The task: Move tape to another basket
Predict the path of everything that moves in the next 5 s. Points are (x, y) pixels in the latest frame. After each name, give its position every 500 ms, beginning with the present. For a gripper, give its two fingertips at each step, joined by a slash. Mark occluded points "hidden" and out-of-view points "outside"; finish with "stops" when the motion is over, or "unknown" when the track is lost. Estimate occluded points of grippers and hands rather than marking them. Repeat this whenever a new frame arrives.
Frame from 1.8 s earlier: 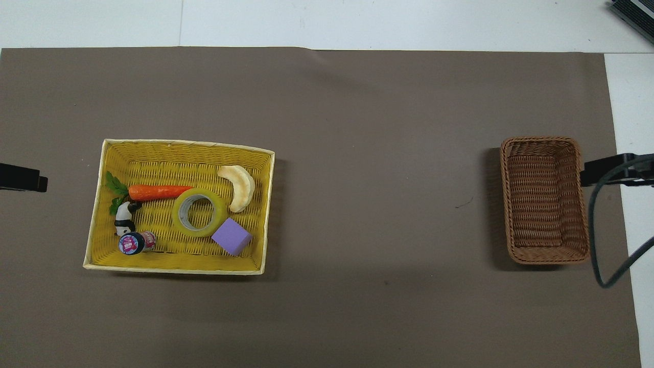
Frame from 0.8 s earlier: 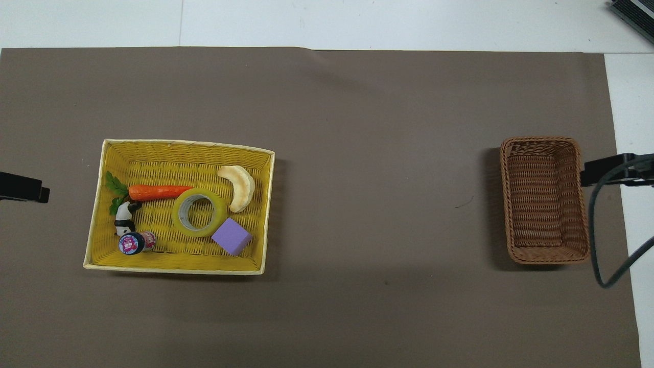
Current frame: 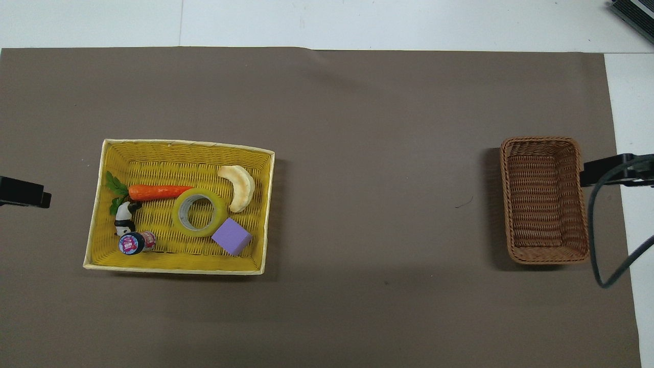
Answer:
yellow tape roll: (199, 212) (199, 212) (199, 212) (199, 212) (199, 212) (199, 212) (199, 212) (200, 209) (199, 203) (194, 183) (248, 191)
robot's left gripper: (43, 200)/outside (44, 203)/outside (57, 207)/outside (88, 206)/(37, 202) (114, 202)/(70, 194) (166, 198)/(126, 194) (197, 215)/(160, 221) (192, 221)/(175, 225) (184, 205)/(175, 207) (177, 185)/(167, 187) (232, 198)/(222, 200)

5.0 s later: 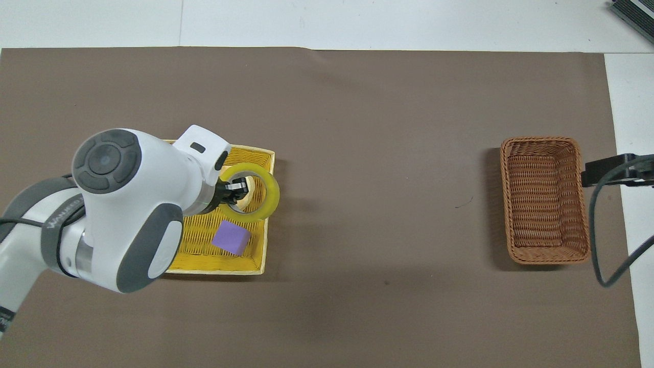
yellow tape roll: (248, 191) (317, 221) (370, 245) (389, 251) (406, 244) (411, 238) (421, 234) (467, 210) (519, 192) (543, 185) (542, 187)
robot's left gripper: (232, 198)/(222, 200) (314, 234)/(303, 235) (350, 245)/(340, 246) (372, 251)/(361, 252) (388, 241)/(377, 242) (391, 237)/(380, 238) (400, 236)/(383, 237) (411, 210)/(365, 231) (322, 180)/(281, 202) (225, 153)/(183, 167) (145, 157)/(99, 155)
robot's right gripper: (653, 180)/(587, 179) (607, 192)/(553, 189) (521, 201)/(484, 201) (453, 217)/(422, 218) (444, 238)/(415, 246) (434, 236)/(414, 241) (426, 233)/(421, 235) (470, 210)/(470, 210) (527, 193)/(527, 193) (546, 188)/(546, 188) (544, 189)/(544, 189)

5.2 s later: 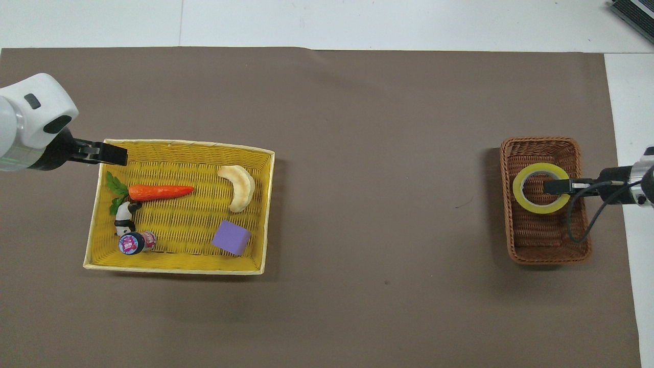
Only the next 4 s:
robot's left gripper: (118, 158)/(69, 153) (83, 168)/(26, 161) (83, 171)/(27, 164) (83, 172)/(27, 165) (89, 174)/(33, 166) (80, 173)/(21, 164) (78, 169)/(19, 164) (72, 183)/(12, 178) (69, 183)/(8, 178)
robot's right gripper: (544, 190)/(544, 190) (546, 194)/(539, 193) (567, 192)/(546, 190) (585, 162)/(559, 160) (599, 143)/(558, 145) (570, 163)/(519, 161) (602, 174)/(540, 168) outside/(615, 181) outside/(596, 188)

